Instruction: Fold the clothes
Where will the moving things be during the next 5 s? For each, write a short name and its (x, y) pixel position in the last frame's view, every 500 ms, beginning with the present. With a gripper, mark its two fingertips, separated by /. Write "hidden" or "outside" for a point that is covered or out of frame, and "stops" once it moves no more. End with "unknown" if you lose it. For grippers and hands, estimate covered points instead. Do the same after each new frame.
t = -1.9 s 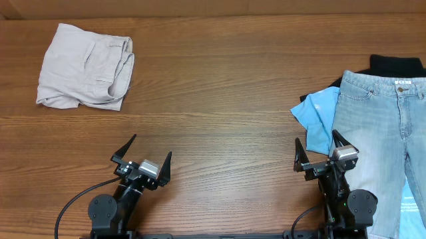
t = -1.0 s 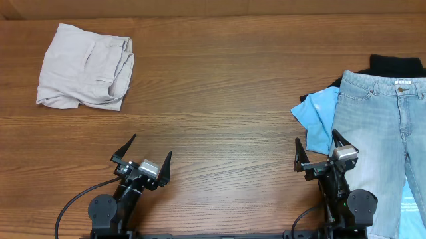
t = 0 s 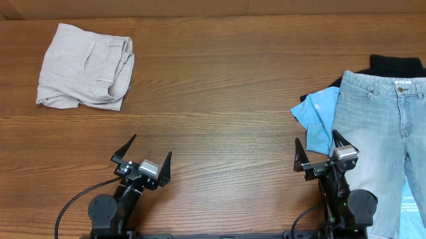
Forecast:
light blue denim shorts: (386, 149) (386, 149) (386, 149) (386, 149) (386, 149) (386, 149) (386, 149) (386, 149) (387, 149) (371, 141) (270, 136)
robot's left gripper: (136, 136)/(169, 153) (136, 136)/(169, 153) (136, 133)/(170, 151) (126, 127)/(166, 147) (126, 94)/(164, 114) (139, 103)/(171, 113) (138, 98)/(170, 109) (138, 99)/(170, 109) (140, 99)/(171, 108) (107, 83)/(142, 84) (49, 55)/(95, 53)
robot's right gripper: (297, 139)/(332, 131) (297, 140)/(332, 131) (290, 144)/(323, 132) (295, 146)/(328, 135) (294, 121)/(324, 123) (311, 86)/(342, 98) (348, 81)/(361, 91) (344, 89)/(349, 93) (352, 91)/(352, 91) (355, 51)/(355, 51) (188, 122)/(216, 102)

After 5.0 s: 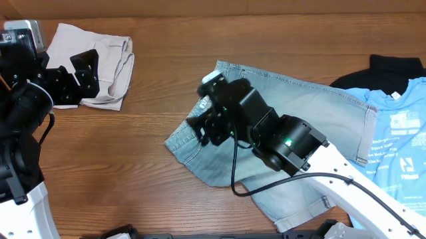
light blue denim shorts: (270, 136) (270, 136) (261, 134) (220, 123) (193, 116) (189, 116) (188, 116) (189, 116) (190, 113) (194, 111) (201, 109)
folded beige shorts: (86, 68) (86, 68) (86, 68) (84, 68) (81, 67) (75, 67) stops
robot's left gripper: (49, 55)/(95, 53) (163, 62)/(164, 62) (212, 100)/(212, 100) (203, 103)/(204, 103) (130, 93)/(130, 93) (106, 68)/(116, 66) (93, 78)/(117, 72) (86, 86)/(119, 79) (83, 88)/(118, 80) (89, 104)/(123, 95) (97, 111)/(128, 101)
robot's right gripper: (188, 122)/(216, 102) (287, 71)/(305, 77) (306, 94)/(320, 102) (295, 99)/(309, 106) (287, 103)/(302, 110) (264, 140)/(272, 141) (269, 143)/(269, 143) (279, 131)/(290, 136) (266, 149)/(266, 149) (293, 124)/(298, 126) (292, 151)/(303, 158)

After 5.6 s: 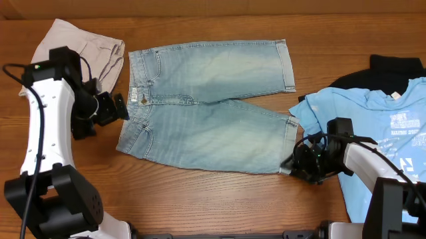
light blue denim shorts: (208, 107) (208, 106) (208, 104) (208, 103) (207, 104) (206, 104) (203, 105) (201, 106) (199, 100) (202, 90) (204, 87)
robot's left gripper: (98, 133)/(129, 118) (107, 147)/(136, 133) (116, 162)/(140, 151) (117, 153)/(131, 146) (112, 161)/(131, 150) (112, 156)/(127, 145) (114, 155)/(124, 148) (120, 165)/(121, 165) (99, 143)/(100, 143) (103, 105)/(104, 105) (113, 88)/(113, 87)
robot's right gripper: (281, 166)/(289, 173) (286, 172)/(286, 172) (290, 151)/(290, 151) (290, 152)/(290, 152) (290, 153)/(290, 153) (290, 153)/(290, 153) (290, 152)/(290, 152) (295, 155)/(295, 155) (302, 120)/(302, 121) (299, 83)/(299, 84) (296, 66)/(296, 66)

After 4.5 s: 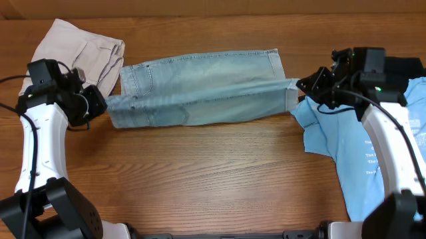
light blue denim shorts: (202, 90) (204, 87) (203, 85) (200, 84) (198, 84) (197, 88) (194, 100) (189, 106) (188, 104) (190, 105) (205, 107)
robot's left gripper: (103, 105)/(104, 105) (113, 88)/(113, 87) (113, 86)/(113, 86) (104, 75)/(119, 67) (105, 109)/(132, 96) (115, 112)/(138, 103) (137, 131)/(137, 131) (125, 152)/(126, 151) (117, 142)/(122, 139) (108, 146)/(133, 133) (107, 138)/(134, 125)
robot's right gripper: (299, 83)/(299, 84) (296, 66)/(296, 66) (290, 51)/(290, 51) (277, 50)/(290, 59) (274, 89)/(296, 99) (274, 93)/(296, 99) (271, 101)/(292, 110) (262, 102)/(281, 106) (257, 94)/(270, 97) (268, 98)/(268, 98) (284, 102)/(296, 109)

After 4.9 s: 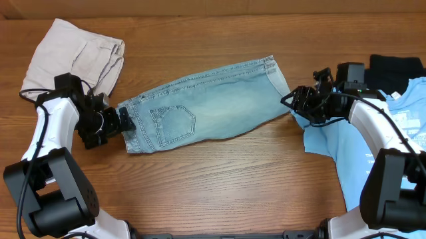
light blue denim shorts: (205, 107) (205, 107) (199, 113) (170, 107) (180, 98) (197, 96) (207, 97) (217, 99) (220, 101) (223, 100) (226, 101)
robot's left gripper: (108, 141)/(134, 128) (120, 131)/(145, 123) (144, 129)/(145, 129) (98, 101)/(99, 100) (140, 83)/(142, 83) (178, 82)/(179, 82) (176, 75)/(177, 75) (217, 86)/(225, 89) (206, 78)/(236, 86) (183, 83)/(201, 85) (187, 118)/(195, 118)
robot's right gripper: (282, 101)/(295, 109) (285, 100)/(288, 101) (260, 102)/(263, 103) (247, 109)/(250, 110) (243, 106)/(248, 108) (247, 104)/(251, 106) (243, 112)/(243, 112) (243, 112)/(243, 112) (250, 110)/(252, 112) (242, 100)/(259, 103) (259, 125)/(260, 125)

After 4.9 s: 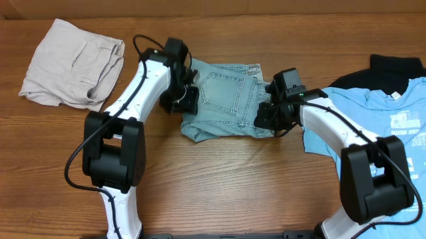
light blue denim shorts: (226, 101) (227, 102) (228, 103) (225, 102) (218, 95) (216, 96) (216, 97) (215, 96) (212, 99) (210, 104) (211, 98)
robot's left gripper: (185, 112)/(197, 113) (179, 120)/(204, 122) (169, 118)/(194, 119) (171, 117)/(196, 117) (166, 116)/(191, 114) (165, 115)/(191, 112) (168, 112)/(191, 110) (182, 108)/(182, 108) (181, 126)/(192, 126) (164, 106)/(176, 103) (186, 147)/(186, 147)
robot's right gripper: (258, 123)/(261, 124) (256, 121)/(273, 123) (280, 95)/(298, 102) (262, 108)/(265, 109) (244, 87)/(244, 87) (241, 95)/(253, 94) (256, 92)/(259, 92) (247, 110)/(248, 110) (246, 117)/(246, 118) (243, 116)/(245, 116) (238, 97)/(239, 97)

